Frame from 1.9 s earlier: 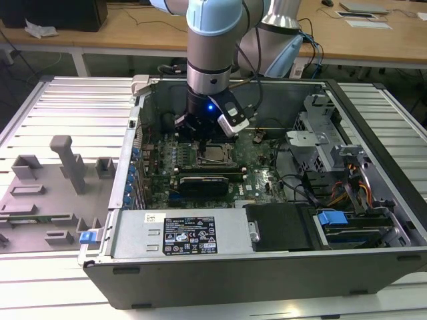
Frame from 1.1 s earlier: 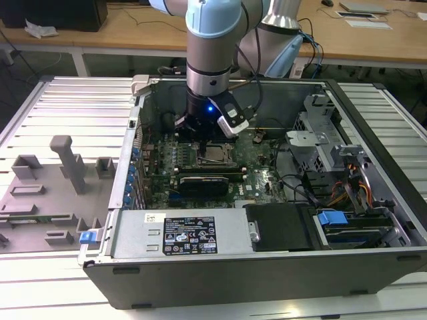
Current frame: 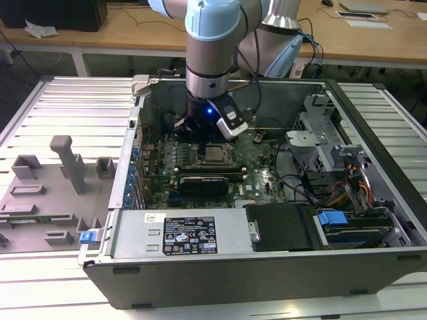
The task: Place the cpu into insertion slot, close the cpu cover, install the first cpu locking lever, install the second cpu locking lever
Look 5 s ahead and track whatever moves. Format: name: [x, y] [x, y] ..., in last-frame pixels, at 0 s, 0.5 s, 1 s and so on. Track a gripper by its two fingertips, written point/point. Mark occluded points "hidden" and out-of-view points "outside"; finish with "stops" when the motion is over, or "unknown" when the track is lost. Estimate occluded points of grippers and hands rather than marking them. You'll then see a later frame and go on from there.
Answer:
gripper: [202, 152]/[202, 152] [202, 152]/[202, 152] [204, 152]/[204, 152] [204, 151]/[204, 151] [204, 149]/[204, 149] [204, 148]/[204, 148] [205, 149]/[205, 149] [208, 150]/[208, 150] [212, 151]/[212, 151] [214, 150]/[214, 150] [214, 146]/[214, 146]

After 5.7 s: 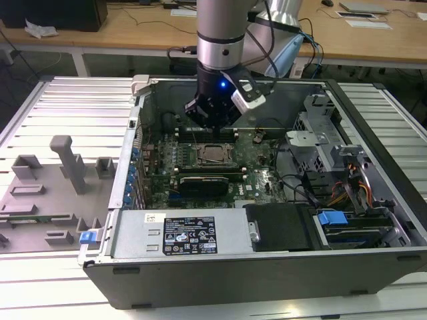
gripper: [215, 140]/[215, 140] [215, 137]/[215, 137] [215, 137]/[215, 137] [215, 137]/[215, 137] [215, 137]/[215, 137] [215, 137]/[215, 137] [209, 137]/[208, 137] [203, 136]/[203, 136] [195, 135]/[195, 135] [189, 132]/[189, 132] [185, 130]/[185, 130]

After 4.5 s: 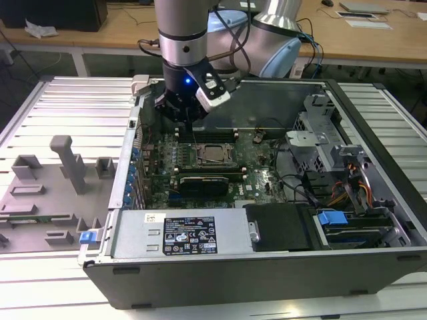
second metal CPU locking lever: [192, 130] [192, 130] [192, 130] [192, 130] [195, 131] [203, 135] [210, 138] stops
gripper: [189, 132]/[189, 132] [185, 130]/[185, 130] [184, 124]/[184, 124] [184, 125]/[184, 125] [187, 127]/[187, 127] [196, 127]/[196, 127] [200, 128]/[200, 128] [202, 128]/[202, 128] [208, 128]/[208, 128] [213, 129]/[212, 129] [214, 132]/[214, 132]

